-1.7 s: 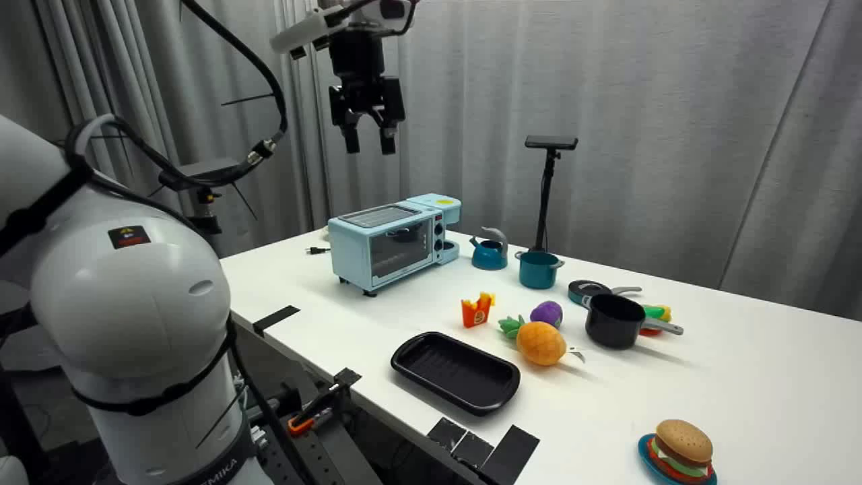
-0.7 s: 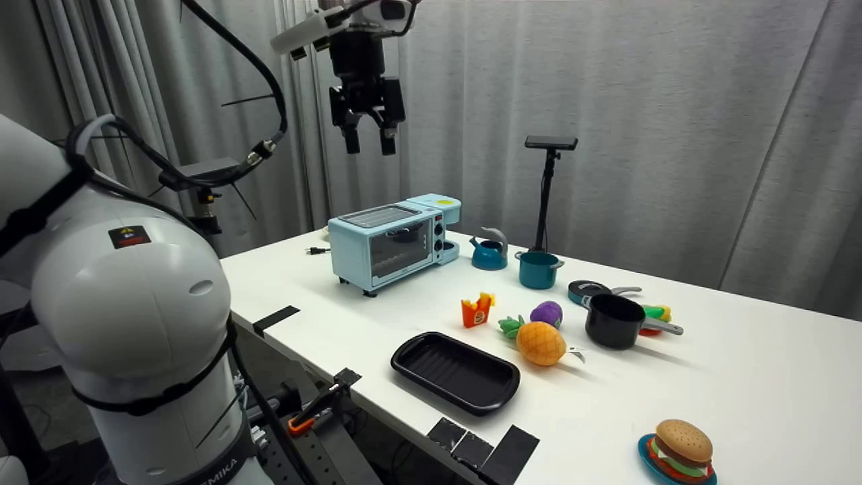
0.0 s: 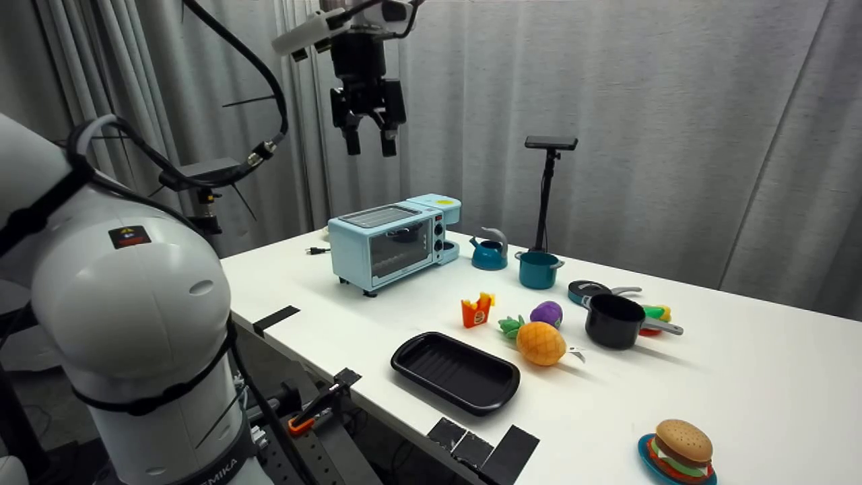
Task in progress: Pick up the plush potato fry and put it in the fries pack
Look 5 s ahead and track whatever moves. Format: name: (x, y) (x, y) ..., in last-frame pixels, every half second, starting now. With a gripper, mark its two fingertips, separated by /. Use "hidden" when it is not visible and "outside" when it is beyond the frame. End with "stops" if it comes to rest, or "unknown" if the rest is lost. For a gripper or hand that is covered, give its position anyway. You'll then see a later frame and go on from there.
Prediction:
gripper: (391, 155)/(358, 154) (410, 174)/(377, 170) (434, 193)/(401, 186) (444, 193)/(411, 186) (444, 194)/(411, 187) (452, 205)/(419, 197) (474, 216)/(441, 209) (482, 231)/(450, 224) (479, 241)/(447, 235) (485, 240)/(453, 235) (486, 242)/(454, 237)

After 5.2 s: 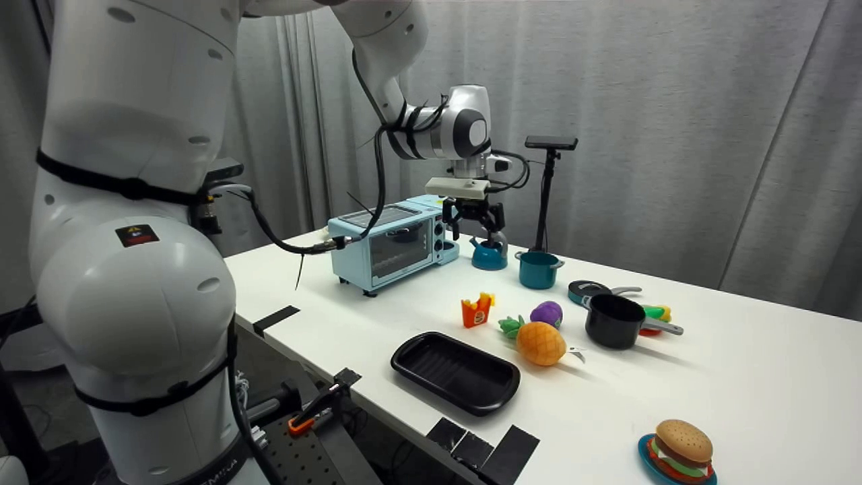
yellow plush potato fry: (490, 299) (490, 299) (490, 299) (490, 299) (490, 299) (490, 299) (489, 298) (488, 296) (487, 293) (493, 279) (498, 265)
gripper: (490, 245)/(459, 240) (505, 253)/(474, 247) (499, 271)/(468, 265) (503, 280)/(472, 277) (516, 286)/(485, 284) (517, 292)/(486, 290) (510, 299)/(480, 296) (496, 301)/(477, 299) (489, 298)/(484, 298) (493, 287)/(489, 287) (504, 267)/(500, 267)

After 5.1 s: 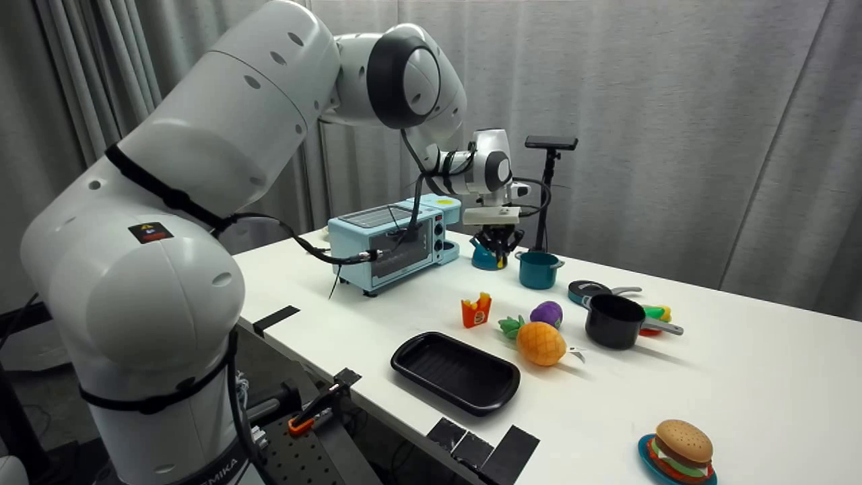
yellow plush potato fry: (500, 261) (493, 261) (486, 261) (481, 268) (476, 276) (475, 283) (477, 285) stops
gripper: (505, 263)/(501, 263) (502, 258)/(498, 258) (491, 264)/(487, 264) (484, 273)/(479, 272) (480, 280)/(475, 280) (480, 285)/(475, 284) stops

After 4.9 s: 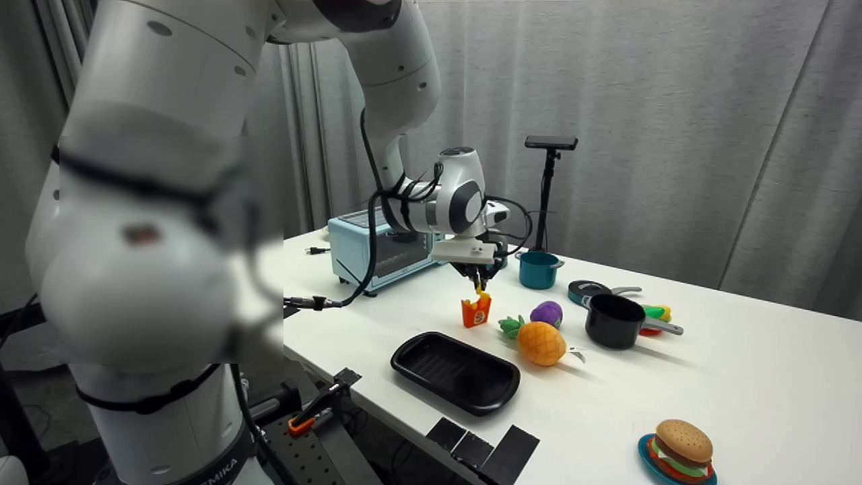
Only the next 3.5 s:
gripper: (483, 287)/(478, 287) (484, 288)/(480, 288) (485, 288)/(481, 287) (482, 289)/(477, 289) (485, 292)/(476, 292) (496, 291)/(468, 289) (500, 282)/(467, 281) (502, 270)/(468, 269)

